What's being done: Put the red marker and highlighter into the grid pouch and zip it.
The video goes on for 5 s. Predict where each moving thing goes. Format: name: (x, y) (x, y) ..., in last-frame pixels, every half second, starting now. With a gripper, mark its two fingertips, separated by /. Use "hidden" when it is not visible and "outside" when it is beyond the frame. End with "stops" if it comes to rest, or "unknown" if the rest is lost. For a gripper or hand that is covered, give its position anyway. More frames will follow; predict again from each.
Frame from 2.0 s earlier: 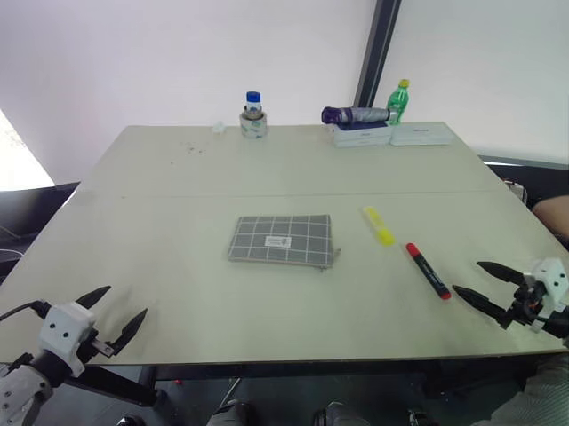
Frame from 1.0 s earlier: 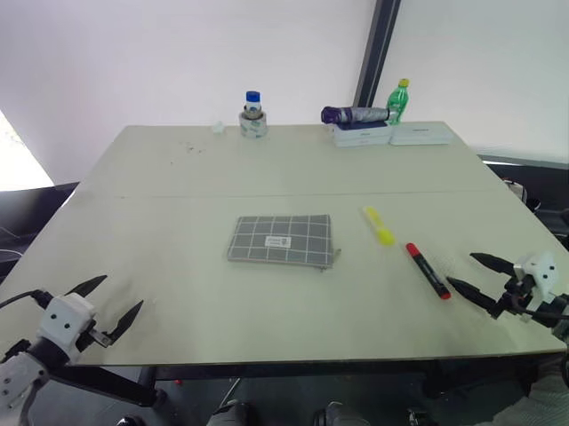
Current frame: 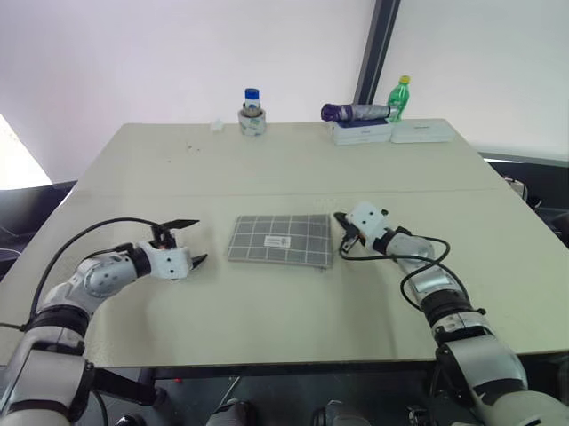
gray grid pouch: (282, 241) (276, 243) (276, 247) (271, 250) (268, 249) (267, 243) (262, 232) (258, 224) (258, 224) (264, 236) (276, 236)
left gripper: (200, 220)/(208, 255) (223, 219)/(228, 255) (231, 234)/(235, 273) (238, 237)/(233, 275) (243, 250)/(237, 270) (241, 252)/(235, 263) (236, 241)/(230, 253) (231, 233)/(227, 245) (232, 234)/(228, 245) (239, 248)/(235, 259) (255, 248)/(251, 259)
right gripper: (333, 215)/(337, 212) (324, 218)/(327, 216) (322, 217)/(325, 213) (315, 222)/(319, 219) (313, 223)/(316, 220) (307, 227)/(315, 215) (296, 236)/(310, 216) (284, 240)/(307, 217) (292, 241)/(302, 232) (290, 248)/(293, 245) (244, 267)/(248, 264)

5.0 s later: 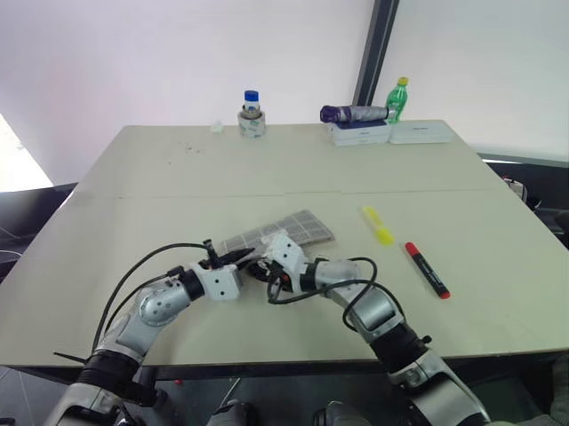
gray grid pouch: (276, 236) (273, 238) (263, 227) (258, 228) (257, 231) (257, 232) (262, 228) (270, 231) (274, 239) (277, 246) (278, 244)
yellow highlighter: (379, 225) (379, 225) (379, 225) (379, 225) (379, 225) (372, 223) (341, 220) (317, 250) (316, 252) (302, 260) (291, 252)
left gripper: (255, 248)/(251, 259) (252, 248)/(247, 258) (242, 238)/(239, 248) (236, 241)/(235, 251) (235, 244)/(234, 254) (235, 245)/(234, 255) (241, 240)/(239, 250) (248, 242)/(246, 253) (254, 252)/(249, 263) (261, 255)/(254, 267) (261, 252)/(255, 264)
right gripper: (244, 267)/(248, 264) (240, 280)/(248, 262) (278, 290)/(288, 253) (315, 256)/(329, 230) (344, 239)/(357, 222) (358, 228)/(369, 219) (336, 230)/(349, 222) (317, 261)/(327, 248) (313, 262)/(322, 248) (292, 270)/(299, 252) (287, 283)/(294, 244)

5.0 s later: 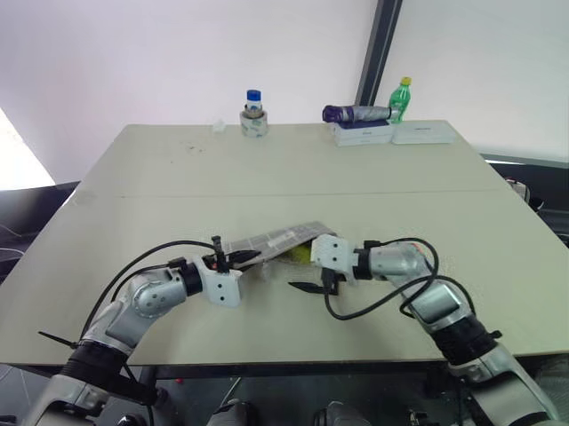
red and black marker: (429, 271) (429, 271) (429, 271) (430, 271) (437, 272) (336, 276) (317, 263) (294, 248) (284, 253) (280, 250) (275, 248)
right gripper: (287, 283)/(294, 244) (334, 282)/(342, 243) (386, 257)/(422, 247) (408, 268)/(429, 261) (431, 277)/(440, 273) (337, 287)/(346, 276) (316, 268)/(323, 259) (297, 253)/(301, 243) (284, 256)/(288, 248) (285, 260)/(287, 239) (285, 263)/(286, 231)

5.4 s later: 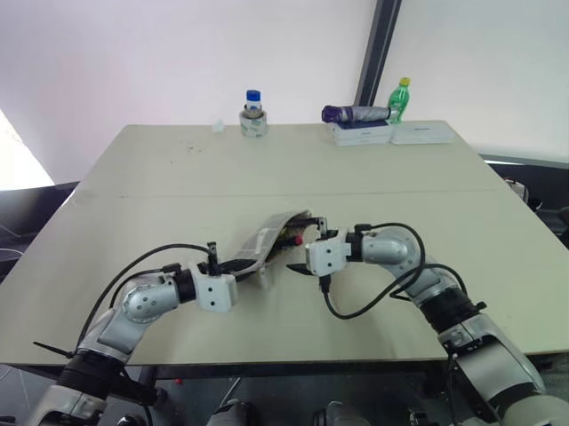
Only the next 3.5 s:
gray grid pouch: (271, 241) (276, 245) (287, 252) (298, 251) (309, 250) (304, 252) (317, 257) (320, 260)
left gripper: (258, 261)/(254, 272) (256, 258)/(252, 269) (263, 259)/(257, 271) (277, 259)/(270, 270) (290, 259)/(284, 270) (283, 263)/(276, 275) (255, 252)/(257, 280) (193, 252)/(211, 286)
right gripper: (285, 265)/(285, 225) (300, 278)/(299, 234) (303, 284)/(308, 240) (287, 284)/(292, 257) (270, 285)/(276, 274) (317, 278)/(321, 274) (363, 273)/(371, 266) (381, 269)/(395, 244)

